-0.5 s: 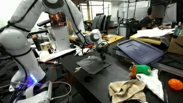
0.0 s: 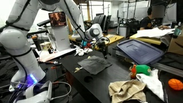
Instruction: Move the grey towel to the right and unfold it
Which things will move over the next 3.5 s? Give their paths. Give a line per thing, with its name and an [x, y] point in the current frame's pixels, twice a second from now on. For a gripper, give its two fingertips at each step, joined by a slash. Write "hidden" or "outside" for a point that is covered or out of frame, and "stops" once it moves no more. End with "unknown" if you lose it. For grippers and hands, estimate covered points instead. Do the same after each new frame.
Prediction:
gripper: [106, 59]/[106, 58] [95, 57]/[95, 54] [86, 62]/[87, 58] [83, 67]/[83, 61] [87, 68]/[85, 62] [91, 56]/[87, 53] [92, 44]/[86, 42] unknown

